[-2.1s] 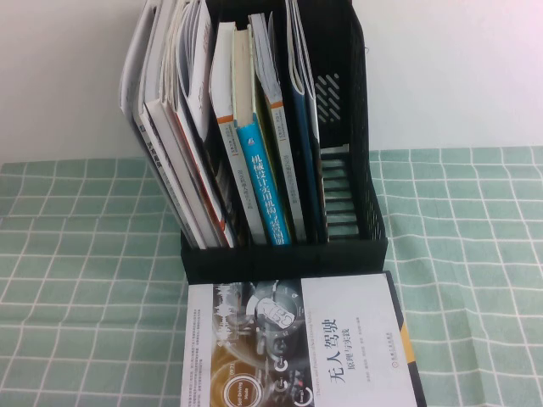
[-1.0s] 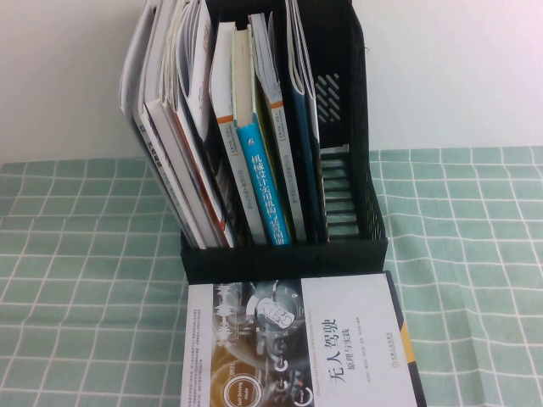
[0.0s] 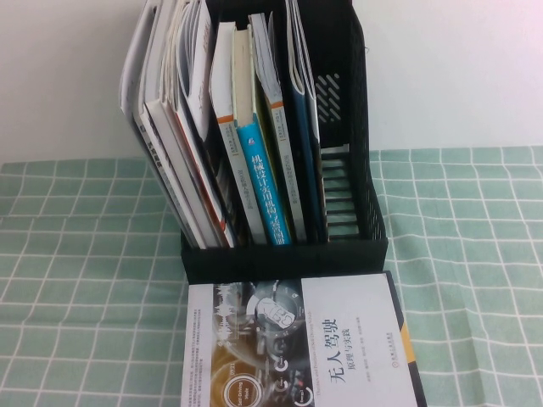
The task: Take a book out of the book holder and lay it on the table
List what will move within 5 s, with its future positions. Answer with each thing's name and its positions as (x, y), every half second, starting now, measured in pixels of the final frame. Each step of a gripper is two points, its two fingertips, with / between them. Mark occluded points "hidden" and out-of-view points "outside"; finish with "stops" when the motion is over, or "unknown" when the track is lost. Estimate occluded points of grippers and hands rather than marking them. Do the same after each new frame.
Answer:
grey and white robotics brochure: (313, 125) (313, 125) (313, 125) (314, 125) (314, 125) (317, 125) (321, 125) (324, 125) (332, 125) (368, 103) (420, 66)
robot's left gripper: outside (124, 166)/(124, 166) (297, 120)/(297, 120) (322, 121)/(322, 121) (314, 103)/(314, 103) (328, 116)/(328, 116) (333, 116)/(333, 116) (334, 117)/(334, 117) (335, 119)/(335, 119) (354, 126)/(354, 126) (287, 7)/(287, 7)
robot's right gripper: outside outside (506, 241)/(506, 240) outside (454, 177)/(454, 177) (397, 150)/(397, 150) (361, 180)/(371, 170) (323, 179)/(350, 156) (336, 176)/(344, 170) (349, 163)/(350, 162) (407, 33)/(409, 32)

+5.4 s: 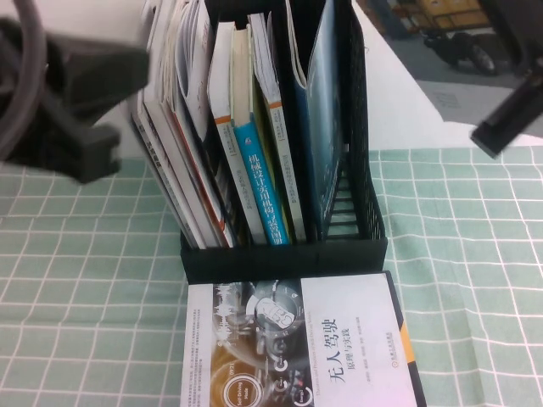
grey and white robotics brochure: (462, 36) (328, 190) (252, 287) (262, 296) (275, 311) (298, 350) (303, 358) stops
robot's left gripper: (130, 55)/(130, 55) outside outside outside outside outside outside outside (20, 258)/(20, 258) (28, 264)/(29, 264) (30, 266)/(30, 266)
robot's right gripper: outside (359, 176)/(360, 173) (286, 276)/(286, 274) (275, 296)/(275, 294) (275, 336)/(271, 310) (271, 379)/(264, 328) (266, 251)/(265, 234) (503, 117)/(503, 117) (494, 287)/(494, 287) outside outside

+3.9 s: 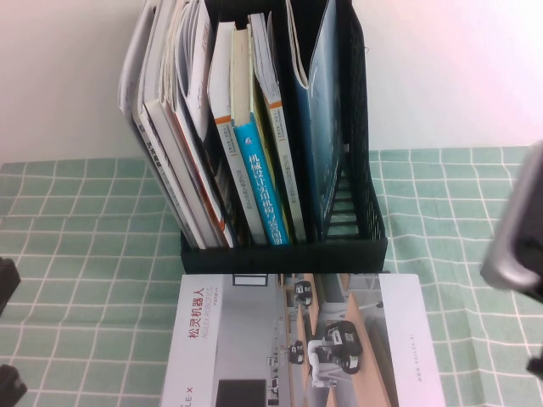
robot's left gripper: (14, 257)/(14, 257) (28, 264)/(28, 264) (30, 266)/(30, 266) (30, 266)/(30, 266) (13, 268)/(13, 268) outside (1, 405)/(1, 405) outside outside stops
robot's right gripper: (487, 270)/(487, 270) outside outside outside stops

